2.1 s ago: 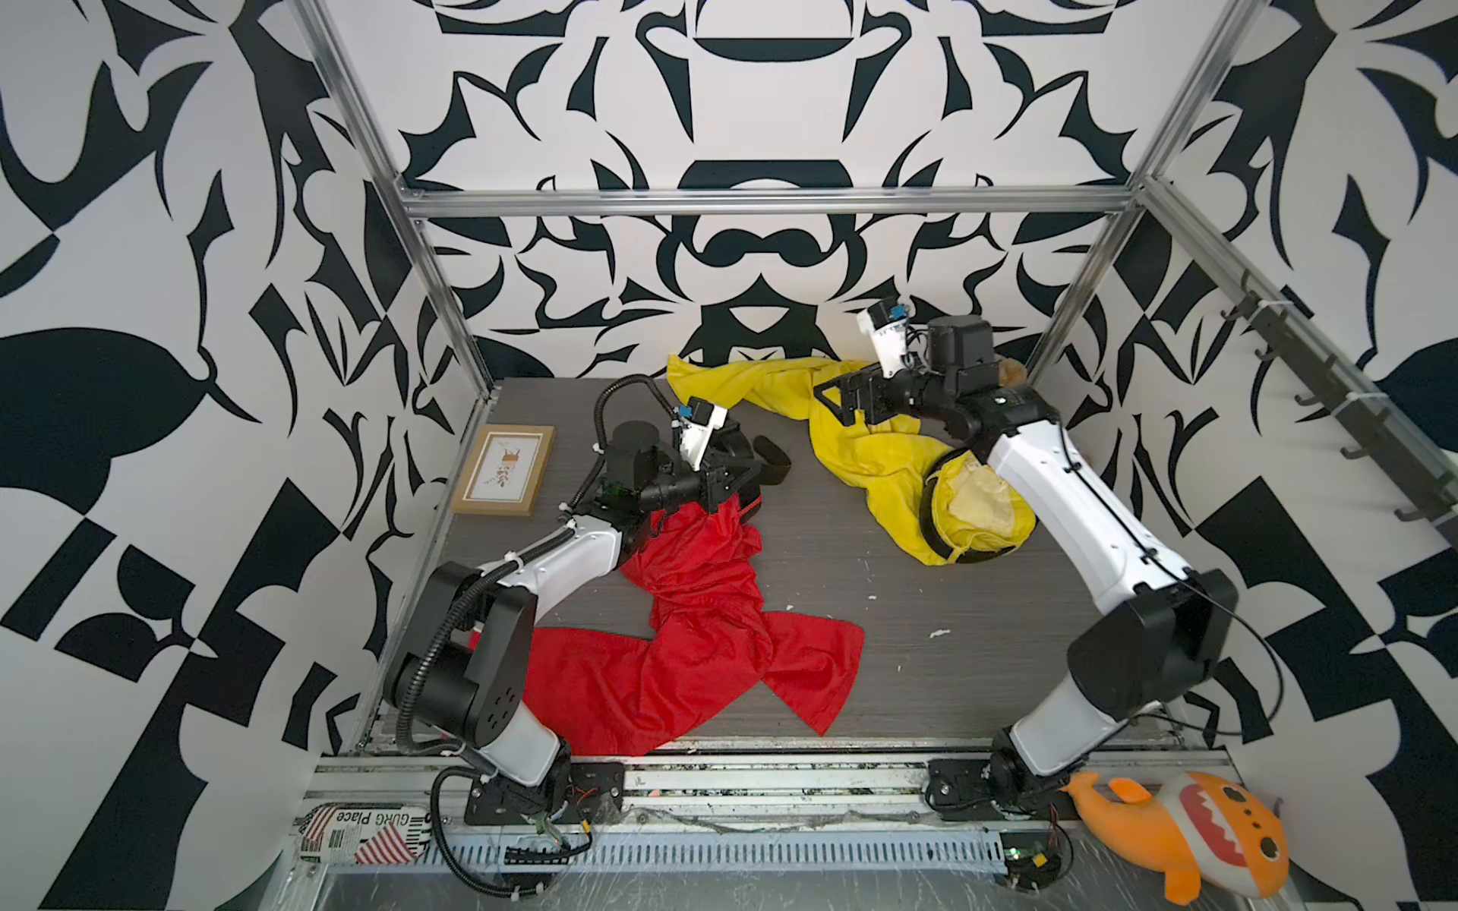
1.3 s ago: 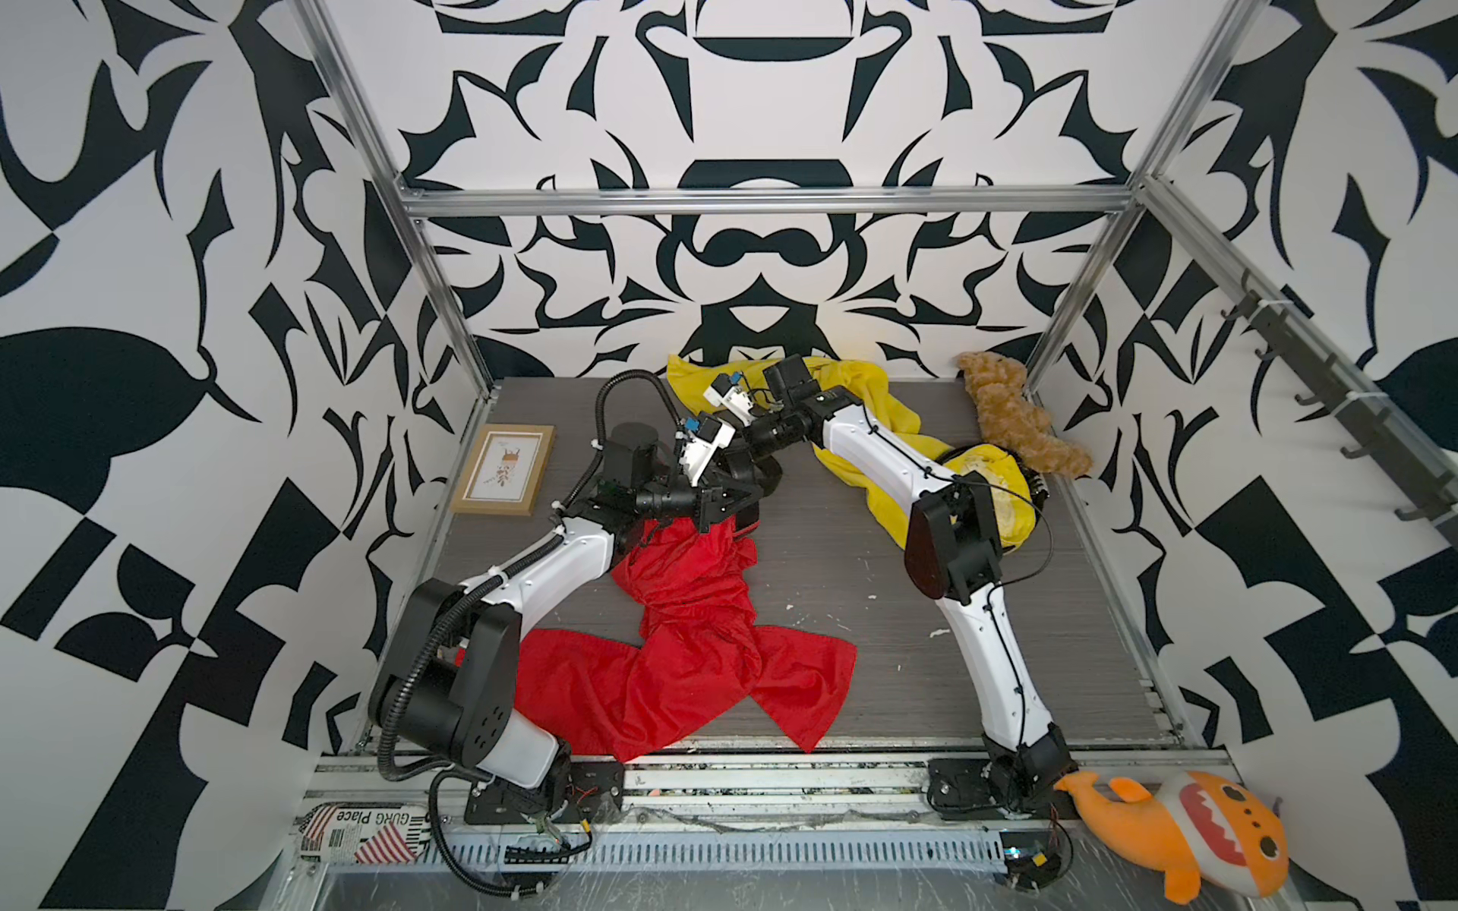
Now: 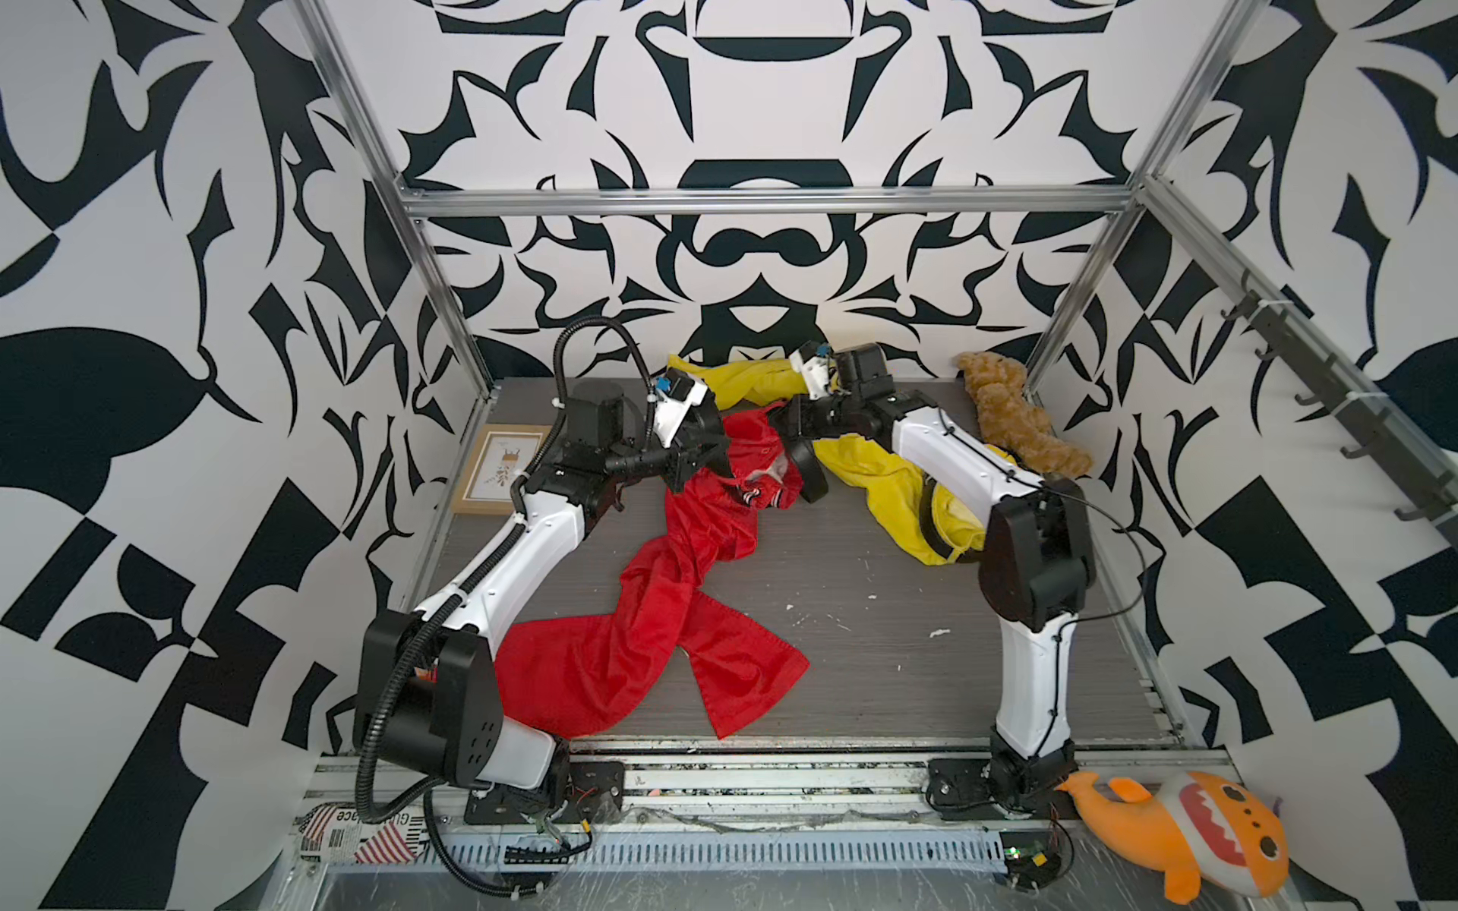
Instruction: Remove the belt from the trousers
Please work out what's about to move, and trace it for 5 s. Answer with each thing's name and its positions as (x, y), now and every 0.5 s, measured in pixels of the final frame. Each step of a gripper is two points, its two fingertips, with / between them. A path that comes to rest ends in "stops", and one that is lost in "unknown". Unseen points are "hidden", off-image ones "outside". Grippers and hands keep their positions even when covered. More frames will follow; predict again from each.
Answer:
red trousers: (665, 592) (679, 569) (684, 565) (684, 565) (679, 567) (679, 567) (672, 569) (672, 569) (667, 569) (658, 565) (663, 550)
black belt: (763, 460) (809, 519) (809, 528) (809, 528) (804, 535) (804, 535) (802, 535) (799, 535) (787, 532) (758, 513) (725, 482)
small red and yellow toy figure: hidden hidden hidden hidden hidden hidden (412, 679) (412, 679) (408, 681) (389, 692) (364, 708)
robot's left gripper: (725, 440)/(726, 441) (720, 443)/(721, 444) (709, 452)/(710, 452) (708, 451)/(709, 451) (641, 490)/(683, 490) (679, 478)/(721, 486) (694, 516)/(711, 521) (685, 524)/(700, 528) (686, 518)/(689, 518) (648, 460)/(650, 460) (583, 432)/(586, 432)
robot's right gripper: (772, 420)/(773, 420) (835, 479)/(848, 483) (859, 478)/(898, 474) (839, 520)/(868, 518) (852, 499)/(853, 499) (854, 494)/(854, 494) (854, 494)/(855, 494) (853, 492)/(853, 492) (851, 493)/(851, 493) (846, 485)/(862, 483) (856, 482)/(871, 480)

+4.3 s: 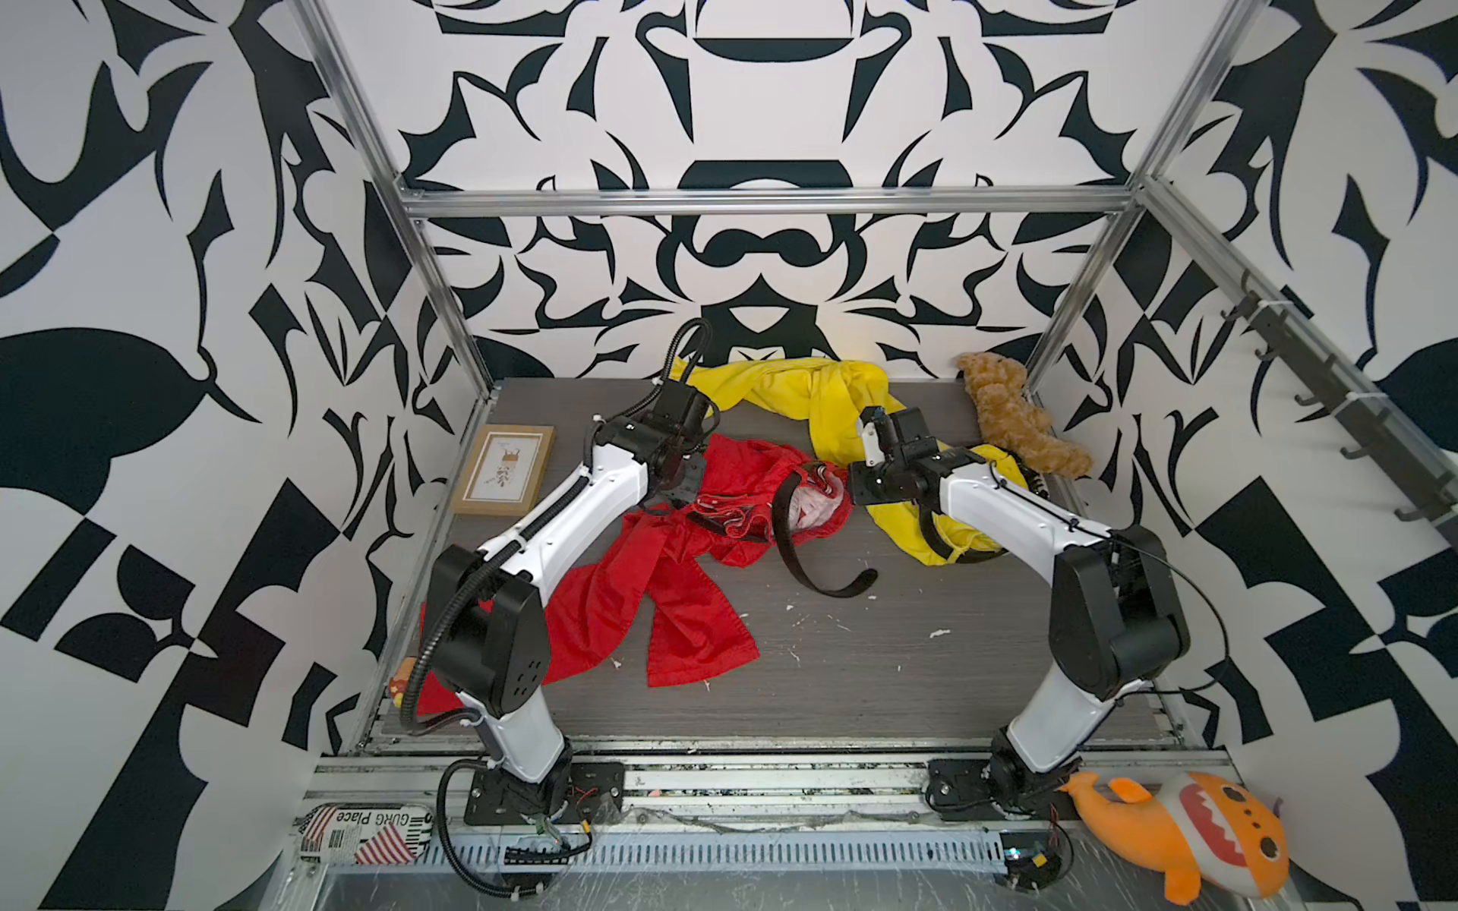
red trousers: (661, 569) (655, 558) (690, 532) (705, 528) (706, 528) (706, 528) (705, 523) (702, 504) (675, 493) (615, 496) (644, 503)
black belt: (774, 526) (733, 494) (728, 467) (738, 491) (755, 502) (778, 506) (771, 500) (756, 478) (694, 455) (560, 433) (619, 433)
small red and yellow toy figure: (401, 683) (371, 704) stops
robot's left gripper: (669, 476)/(672, 476) (614, 446)/(616, 446) (566, 388)/(568, 389) (599, 414)/(601, 414) (637, 434)/(689, 451) (675, 505)/(722, 510) (669, 487)/(706, 481) (676, 473)/(678, 473) (569, 397)/(571, 396) (520, 381)/(522, 380) (626, 382)/(628, 382)
robot's right gripper: (847, 485)/(862, 484) (848, 485)/(863, 483) (896, 492)/(912, 492) (916, 514)/(931, 515) (918, 518)/(933, 519) (918, 523)/(933, 524) (917, 522)/(932, 523) (913, 521)/(931, 522) (901, 515)/(919, 516) (940, 528)/(965, 530) (785, 503)/(814, 490)

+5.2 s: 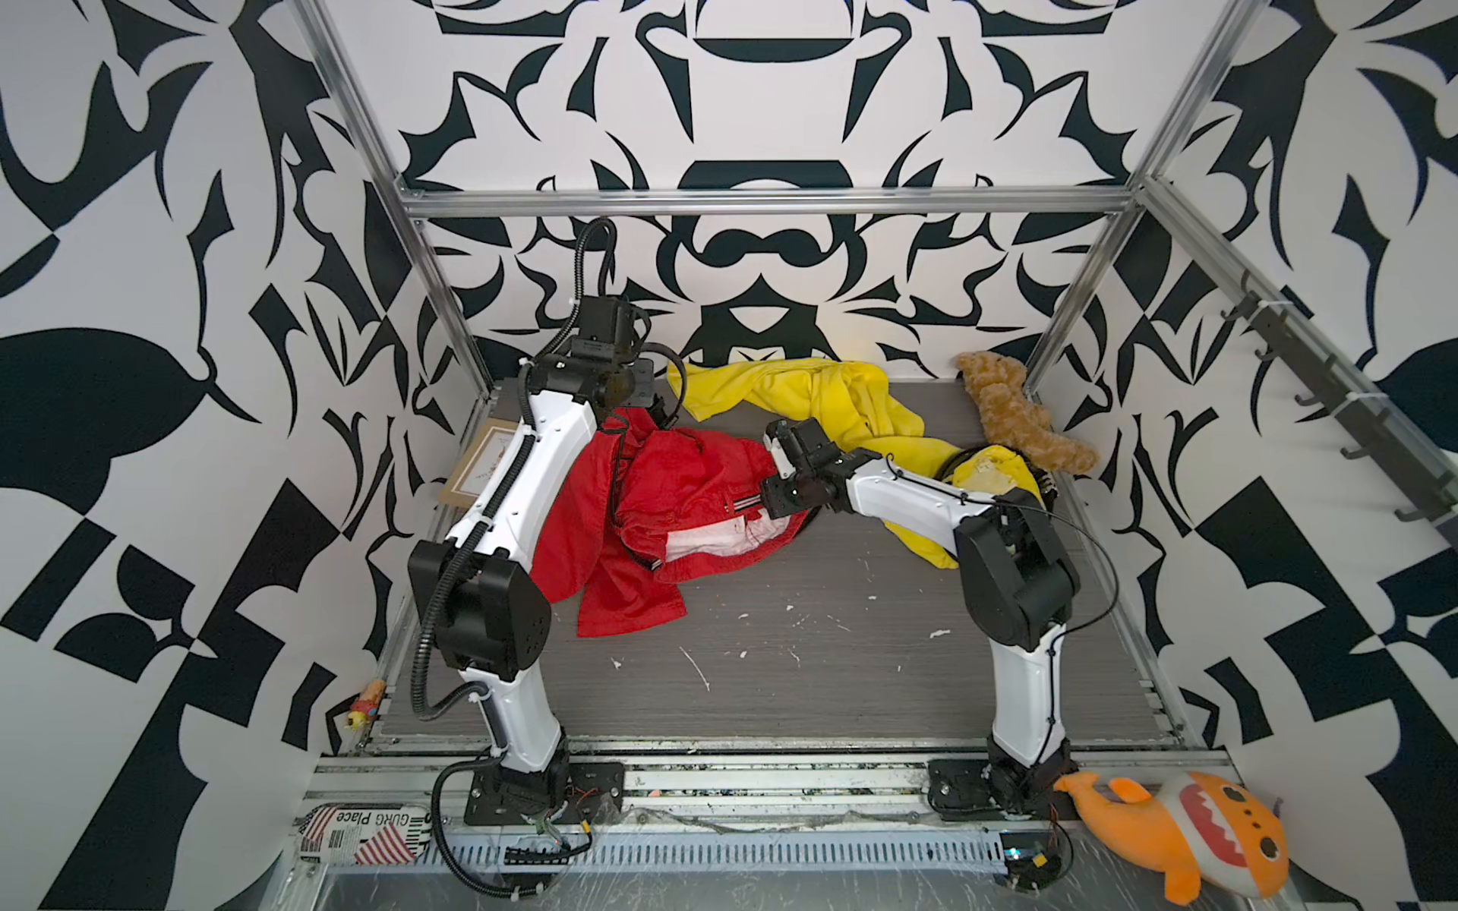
red trousers: (656, 506) (668, 510) (681, 515) (686, 518) (686, 520) (686, 522) (688, 521) (692, 520) (697, 517) (714, 512) (748, 528)
black belt: (642, 433) (674, 440) (705, 448) (720, 454) (724, 459) (727, 462) (727, 460) (727, 458) (723, 454) (709, 455) (699, 478)
robot's left gripper: (627, 380)/(629, 380) (658, 370)/(666, 371) (656, 443)/(715, 449) (671, 516)/(715, 514) (682, 477)/(707, 479) (681, 467)/(708, 476) (678, 472)/(684, 474) (678, 464)/(679, 464) (679, 465)/(680, 465) (645, 446)/(646, 447) (573, 422)/(574, 422)
robot's right gripper: (762, 499)/(791, 489) (817, 558)/(848, 549) (831, 570)/(865, 563) (834, 572)/(867, 566) (836, 572)/(869, 566) (836, 572)/(869, 566) (839, 574)/(873, 568) (851, 563)/(895, 560) (854, 553)/(871, 548) (890, 519)/(891, 519) (958, 515)/(959, 515)

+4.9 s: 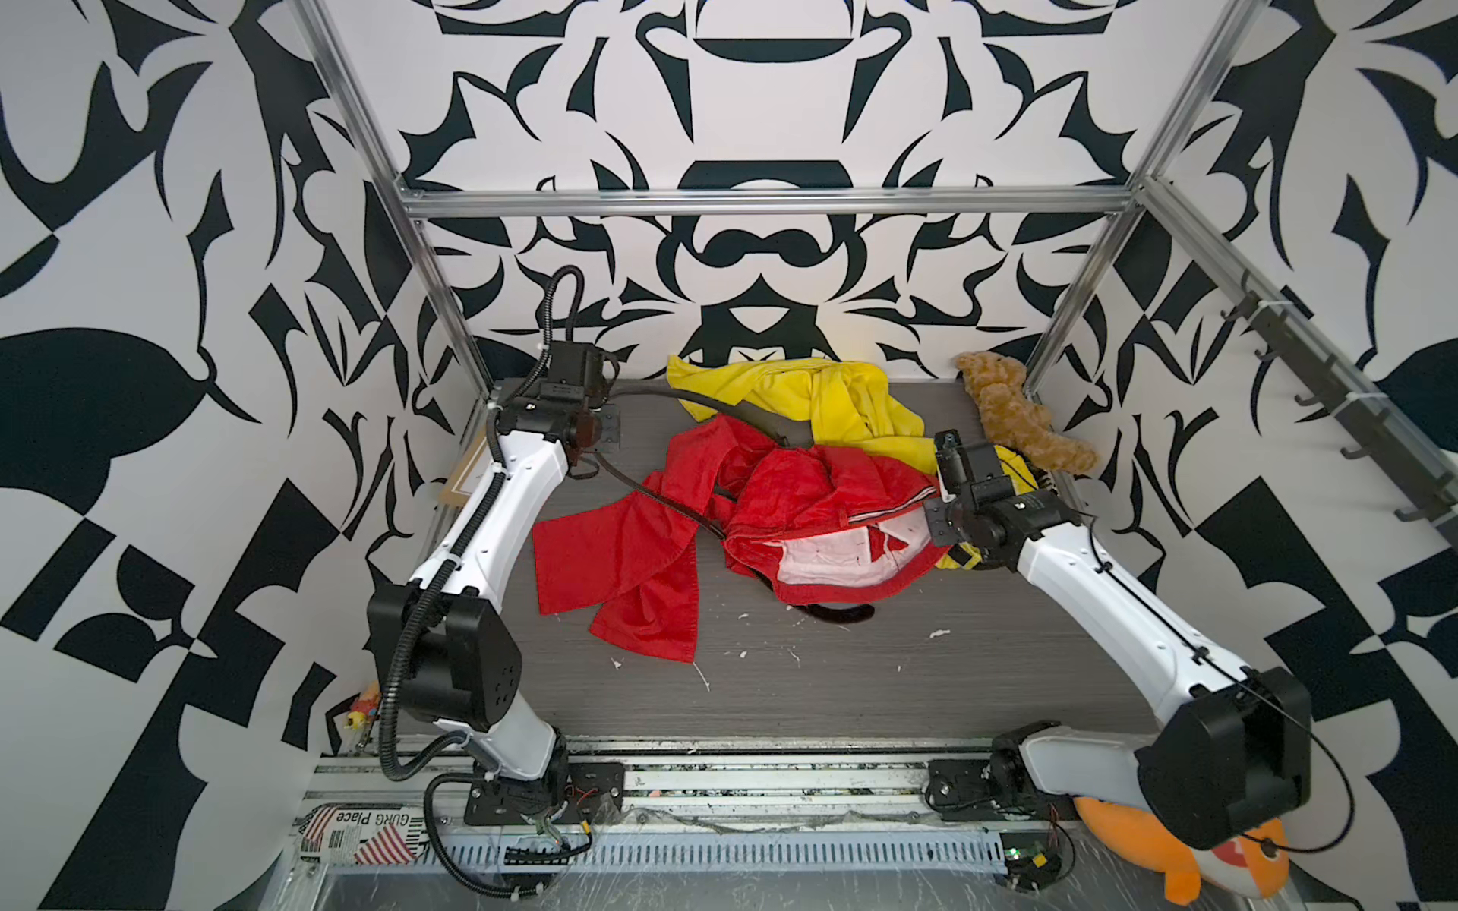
red trousers: (745, 526) (763, 532) (779, 534) (783, 535) (785, 535) (785, 535) (782, 535) (774, 537) (765, 538) (742, 545) (695, 555)
black belt: (704, 481) (686, 470) (682, 473) (683, 481) (676, 469) (667, 464) (654, 457) (654, 444) (651, 433) (637, 436) (636, 441)
robot's left gripper: (588, 427)/(589, 427) (553, 408)/(554, 408) (585, 452)/(631, 458) (713, 497)/(749, 545) (746, 526)/(757, 565) (755, 538)/(755, 539) (672, 479)/(673, 480) (631, 434)/(632, 435) (645, 416)/(646, 417) (632, 442)/(668, 460) (600, 440)/(657, 445)
robot's right gripper: (951, 512)/(952, 512) (1000, 521)/(1000, 521) (1000, 521)/(1001, 521) (995, 521)/(996, 521) (994, 520)/(994, 520) (992, 519)/(993, 519) (999, 518)/(999, 518) (998, 518)/(999, 518) (916, 497)/(916, 497) (828, 505)/(829, 504) (703, 510)/(704, 509)

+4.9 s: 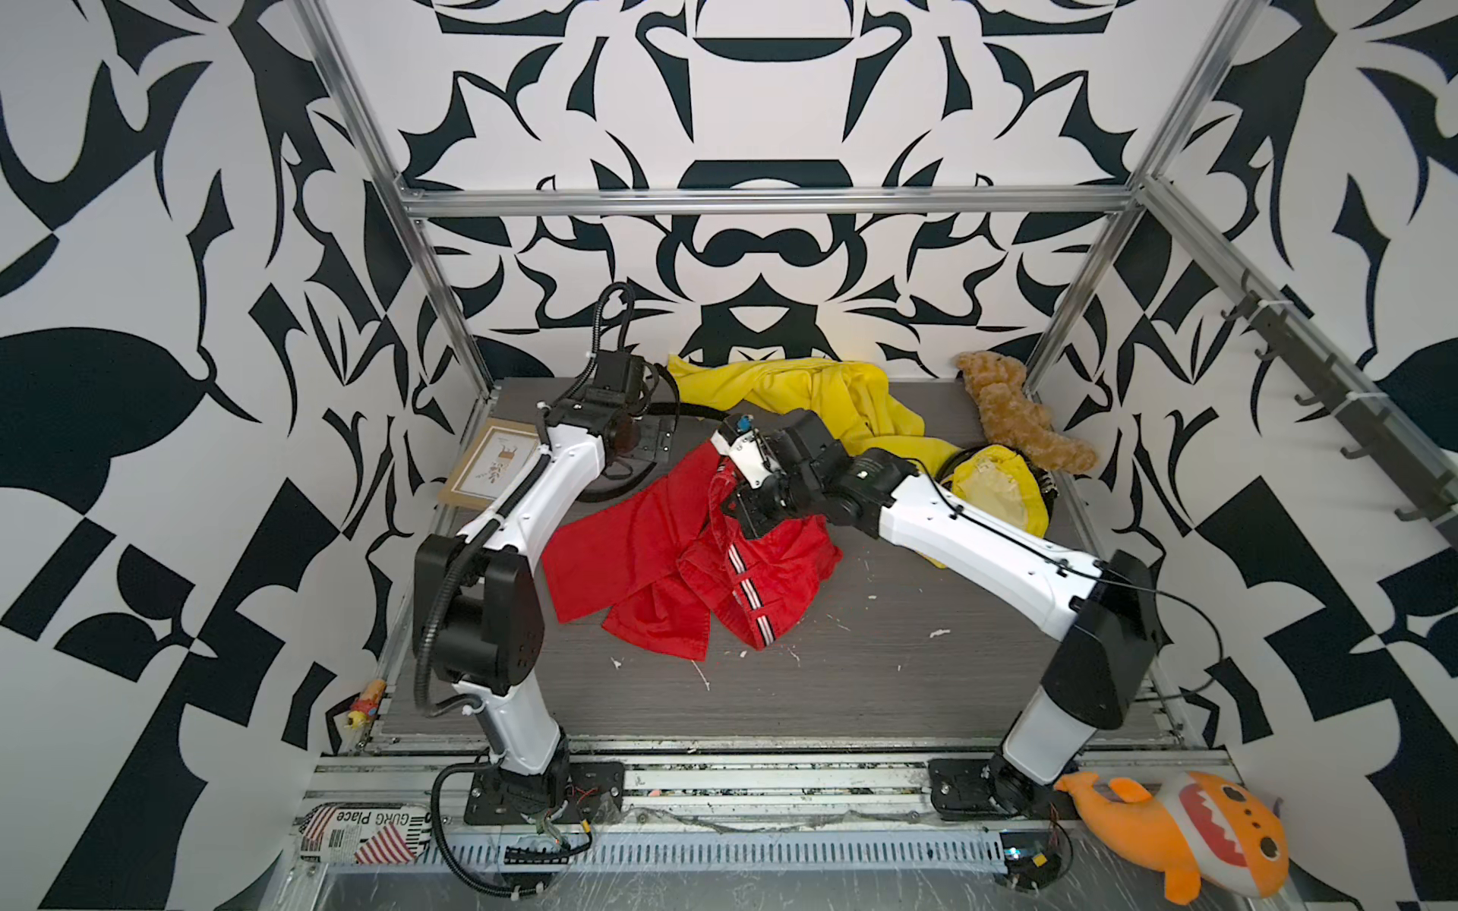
red trousers: (693, 556) (703, 552) (708, 557) (685, 556) (638, 542) (653, 536) (680, 533) (684, 523) (685, 524) (662, 522) (637, 522)
robot's left gripper: (604, 432)/(660, 441) (646, 468)/(705, 478) (685, 523)/(739, 534) (652, 520)/(711, 528) (582, 480)/(652, 480) (671, 512)/(720, 509) (741, 497)/(774, 495) (656, 476)/(695, 465) (676, 458)/(729, 459) (687, 493)/(731, 493) (648, 492)/(694, 487)
robot's right gripper: (722, 507)/(722, 506) (724, 505)/(751, 491) (790, 558)/(829, 554) (763, 560)/(765, 560) (631, 506)/(633, 505) (685, 518)/(707, 518) (749, 498)/(773, 501) (773, 500)/(797, 502) (819, 483)/(848, 483) (872, 481)/(910, 483) (915, 497)/(957, 504)

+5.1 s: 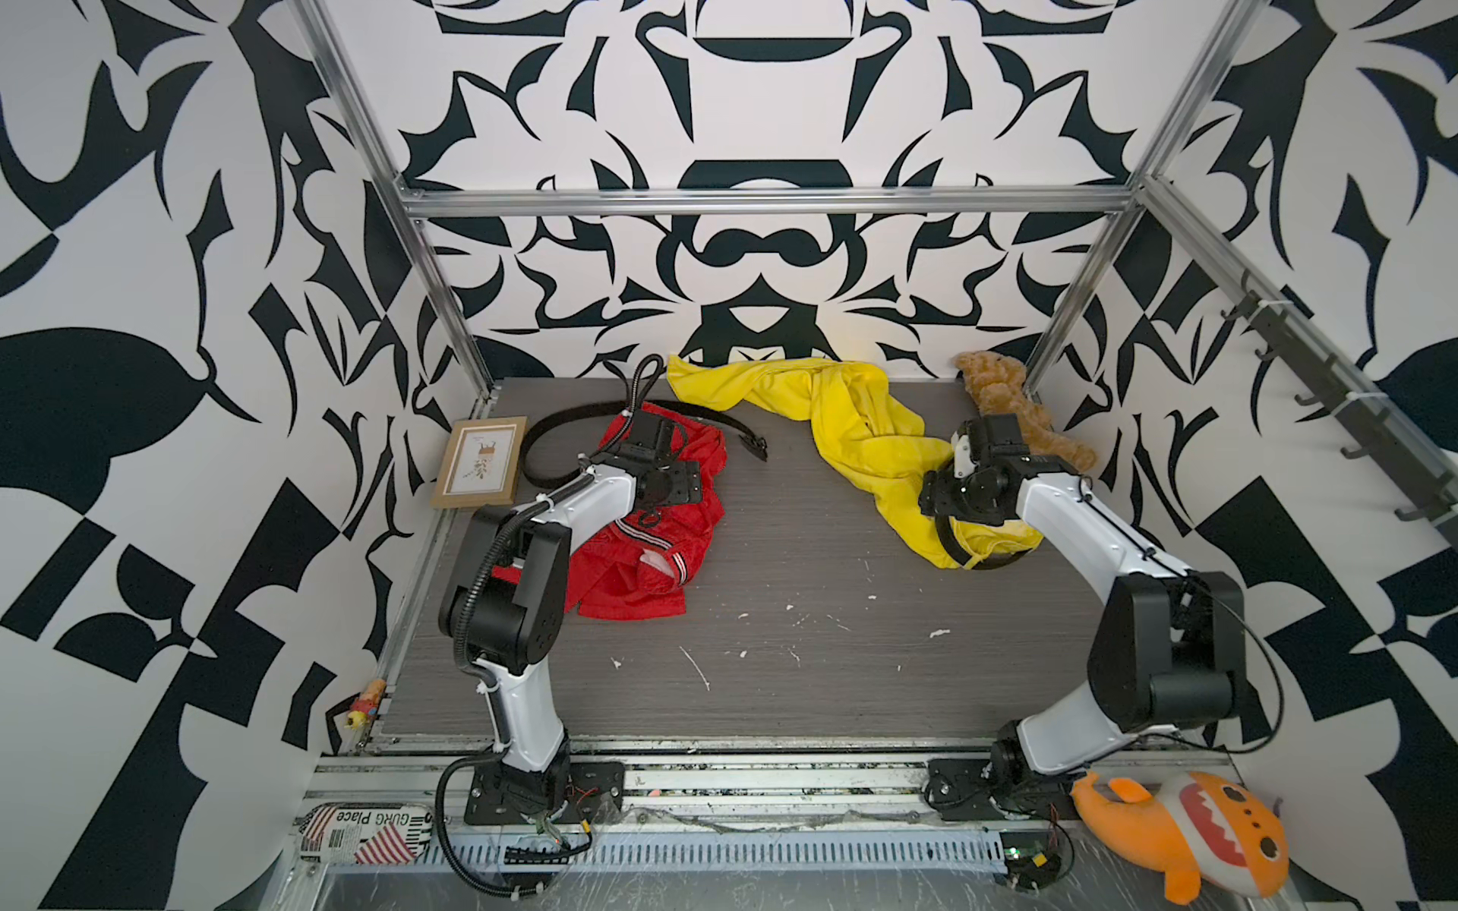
yellow trousers: (877, 449) (860, 466) (854, 478) (854, 481) (851, 479) (846, 478) (843, 477) (841, 476) (841, 475) (841, 468) (841, 462)
black belt: (993, 508) (939, 551) (909, 570) (907, 569) (893, 568) (875, 569) (864, 567) (856, 563) (861, 553) (859, 540) (861, 531)
robot's left gripper: (649, 492)/(695, 487) (670, 487)/(723, 486) (731, 483)/(785, 491) (814, 556)/(866, 577) (805, 556)/(808, 557) (790, 529)/(792, 531) (786, 513)/(788, 515) (773, 496)/(798, 516) (836, 531)/(872, 589) (848, 598)/(868, 662) (863, 591)/(863, 593)
robot's right gripper: (916, 503)/(959, 510) (869, 551)/(887, 556) (854, 530)/(890, 530) (938, 545)/(984, 550) (941, 547)/(984, 554) (915, 579)/(953, 588) (908, 553)/(947, 557) (905, 562)/(908, 562) (911, 549)/(916, 549) (910, 539)/(915, 540) (918, 510)/(922, 511)

